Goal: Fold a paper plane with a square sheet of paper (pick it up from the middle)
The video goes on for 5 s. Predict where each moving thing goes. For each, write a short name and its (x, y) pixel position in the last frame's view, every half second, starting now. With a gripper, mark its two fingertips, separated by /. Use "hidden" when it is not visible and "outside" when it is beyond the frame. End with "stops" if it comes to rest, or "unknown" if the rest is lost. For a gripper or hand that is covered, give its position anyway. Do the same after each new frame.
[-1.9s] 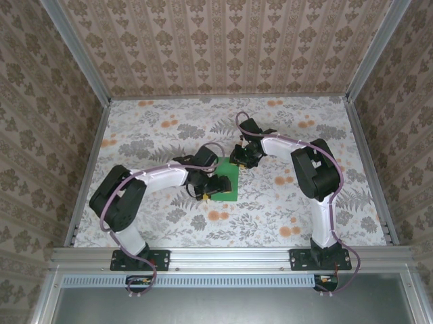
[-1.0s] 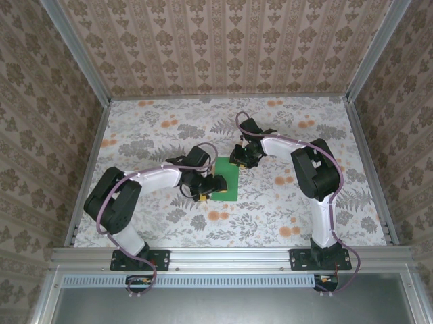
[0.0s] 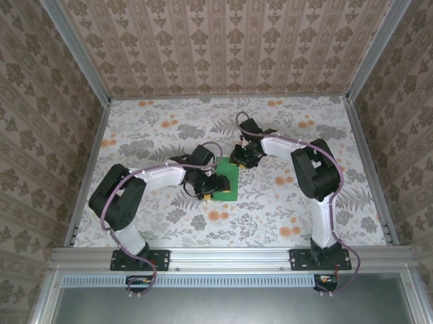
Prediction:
green folded paper: (226, 179) (226, 179) (226, 179) (223, 177) (216, 175) (216, 174) (216, 174) (216, 174) (217, 173) stops
robot's left gripper: (213, 196)/(227, 191) (214, 190)/(226, 184) (218, 183)/(226, 179) (218, 184)/(219, 184) (211, 178)/(211, 178) (210, 184)/(215, 181) (214, 190)/(219, 187) (216, 183)/(220, 180) (214, 182)/(222, 176) (213, 182)/(223, 175) (215, 184)/(221, 180)
robot's right gripper: (233, 163)/(239, 166) (233, 163)/(239, 166) (232, 163)/(238, 165) (233, 168)/(237, 169) (226, 177)/(228, 178) (225, 185)/(226, 185) (225, 184)/(226, 184) (225, 184)/(226, 184) (225, 183)/(227, 183) (227, 178)/(230, 179) (228, 181)/(230, 181)

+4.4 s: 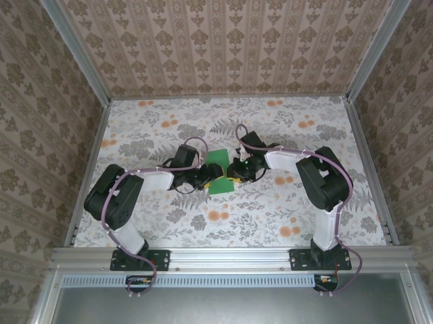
green folded paper: (219, 171) (219, 171) (219, 171) (221, 170) (223, 168) (223, 168) (225, 173) (227, 176) stops
robot's left gripper: (213, 182)/(223, 175) (214, 183)/(221, 178) (218, 179)/(224, 175) (219, 176)/(227, 170) (219, 176)/(227, 169) (220, 176)/(225, 171) (218, 183)/(224, 178) (225, 181)/(231, 177) (229, 186)/(234, 181) (230, 183)/(235, 178) (229, 179)/(235, 174)
robot's right gripper: (227, 178)/(230, 179) (228, 181)/(230, 182) (229, 180)/(231, 181) (229, 178)/(232, 179) (234, 170)/(237, 172) (229, 165)/(231, 166) (231, 169)/(234, 170) (234, 175)/(236, 177) stops

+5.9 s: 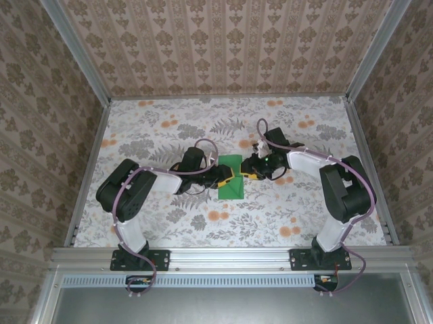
robot's left gripper: (229, 180)/(233, 176) (229, 180)/(233, 176) (229, 180)/(233, 176) (229, 179)/(234, 174) (232, 175)/(236, 170) (233, 175)/(238, 171) (233, 176)/(238, 171) (231, 177)/(235, 173) (224, 186)/(230, 182) stops
robot's right gripper: (240, 173)/(245, 175) (236, 181)/(241, 184) (237, 180)/(239, 181) (238, 177)/(239, 177) (239, 176)/(239, 176) (240, 177)/(240, 177) (239, 174)/(239, 174) (239, 175)/(239, 175) (239, 175)/(240, 175) (238, 172)/(238, 173) (236, 173)/(236, 173)

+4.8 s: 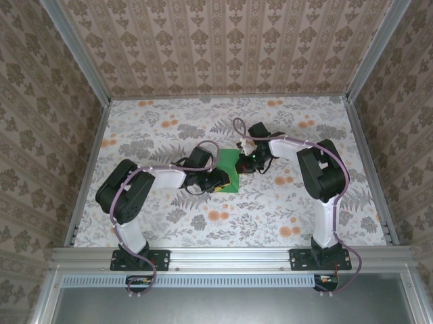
robot's left gripper: (223, 187)/(229, 183) (224, 182)/(229, 179) (230, 173)/(232, 172) (230, 176)/(233, 174) (230, 176)/(233, 175) (230, 177)/(233, 176) (230, 178)/(232, 177) (229, 179)/(232, 177) (229, 179)/(232, 177) (229, 179)/(231, 178) (227, 171)/(229, 170)

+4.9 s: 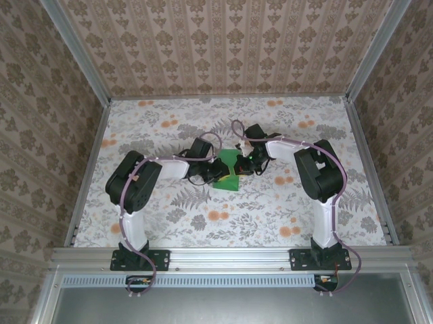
robot's left gripper: (227, 176)/(229, 175) (227, 169)/(229, 168) (224, 172)/(226, 171) (213, 171)/(215, 170) (225, 170)/(225, 170) (224, 175)/(225, 175) stops
robot's right gripper: (236, 175)/(236, 175) (237, 175)/(237, 175) (237, 175)/(237, 175) (237, 175)/(237, 175) (237, 175)/(237, 175) (237, 175)/(237, 175) (233, 178)/(234, 178) (230, 184)/(231, 184) (229, 182)/(229, 182) (232, 184)/(232, 184) (237, 190)/(238, 190)

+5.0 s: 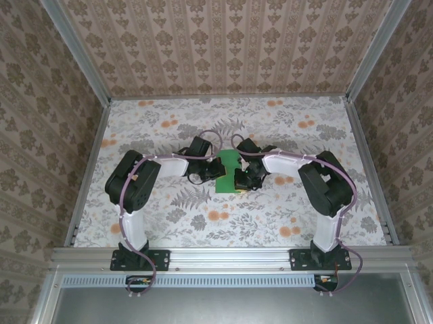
green folded paper: (228, 171) (228, 171) (227, 172) (226, 173) (225, 173) (224, 173) (224, 172) (225, 170) (226, 169) (219, 163) (204, 155)
robot's left gripper: (224, 175)/(224, 175) (224, 175)/(224, 175) (224, 175)/(224, 175) (222, 177)/(222, 177) (212, 167)/(220, 163) (191, 167)/(208, 158) (197, 169)/(212, 160) (218, 175)/(227, 170) (222, 173)/(226, 171) (224, 168)/(224, 168) (204, 151)/(204, 151)
robot's right gripper: (238, 191)/(238, 191) (244, 192)/(244, 192) (230, 183)/(230, 183) (243, 191)/(244, 191) (233, 169)/(241, 171) (226, 169)/(235, 169) (231, 171)/(231, 171) (234, 168)/(234, 168) (235, 168)/(236, 168) (241, 149)/(253, 150) (256, 142)/(276, 144)

